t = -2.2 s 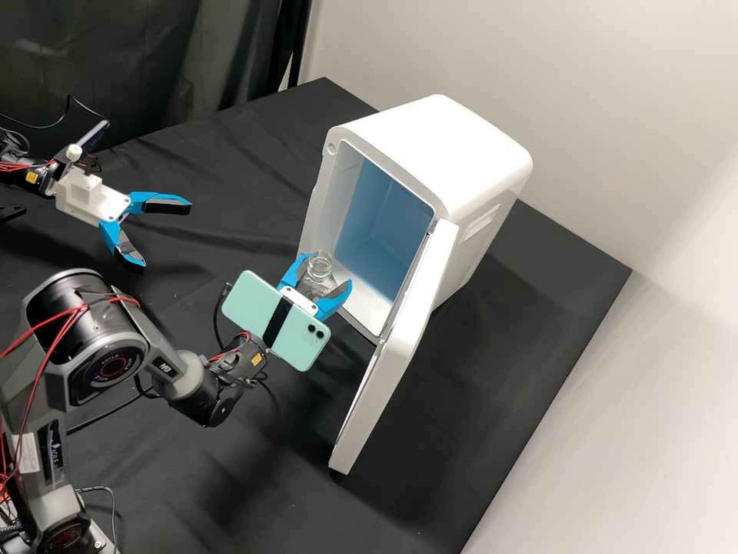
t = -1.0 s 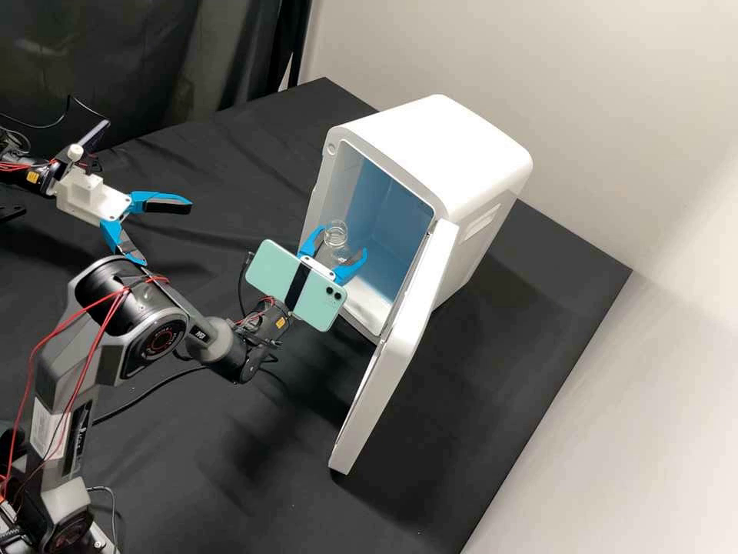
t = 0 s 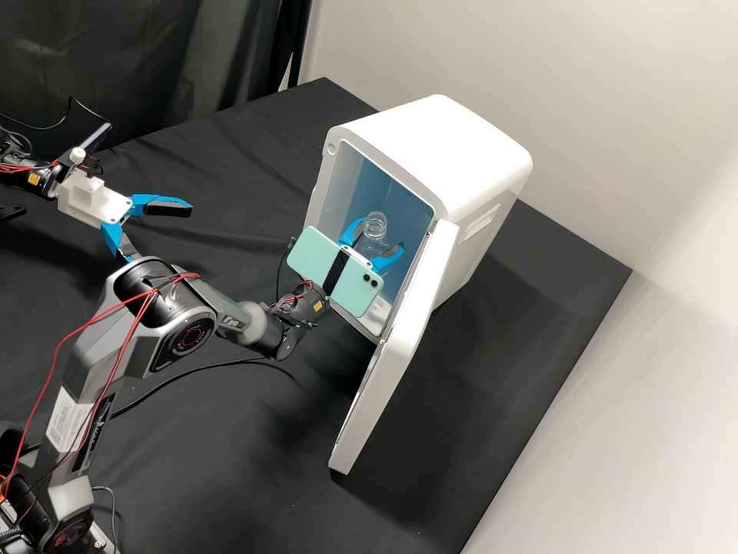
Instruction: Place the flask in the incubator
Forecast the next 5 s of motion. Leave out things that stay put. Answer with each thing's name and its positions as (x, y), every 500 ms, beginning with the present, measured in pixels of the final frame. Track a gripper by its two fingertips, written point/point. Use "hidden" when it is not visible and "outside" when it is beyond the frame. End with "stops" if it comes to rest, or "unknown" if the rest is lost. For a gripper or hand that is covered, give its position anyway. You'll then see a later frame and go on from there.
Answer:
clear glass flask: (370, 240) (371, 232) (375, 225) (385, 222) (395, 221) (399, 221) (399, 223) (386, 223) (378, 234) (372, 242) (373, 243)
right gripper: (363, 218)/(402, 245) (365, 212)/(402, 237) (369, 206)/(404, 230) (380, 202)/(415, 226) (390, 196)/(426, 220) (394, 195)/(429, 220) (394, 197)/(429, 223) (381, 201)/(416, 225) (372, 217)/(405, 242) (364, 227)/(397, 252) (366, 227)/(397, 252)

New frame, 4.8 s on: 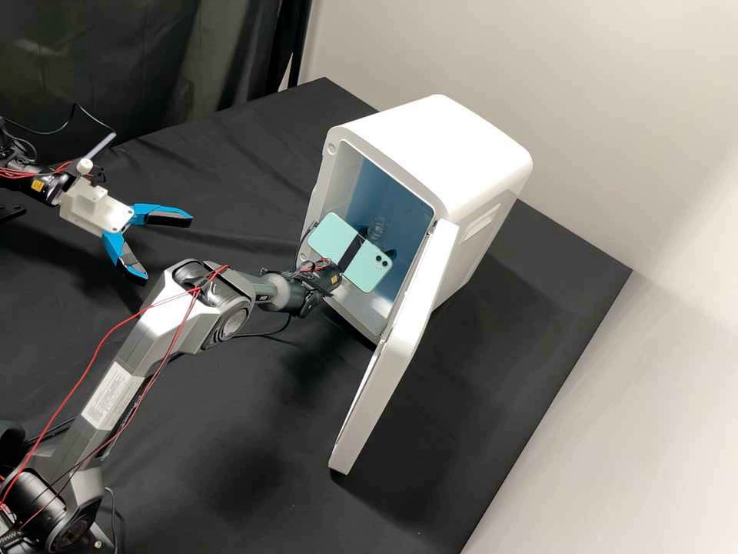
clear glass flask: (372, 242) (374, 245) (377, 246) (379, 247) (382, 249) stops
right gripper: (364, 227)/(397, 252) (368, 226)/(398, 252) (372, 226)/(400, 254) (374, 227)/(402, 255) (377, 229)/(405, 257) (380, 232)/(409, 259) (381, 233)/(409, 260) (381, 233)/(411, 260) (378, 233)/(412, 261) (371, 235)/(415, 266) (366, 243)/(413, 275)

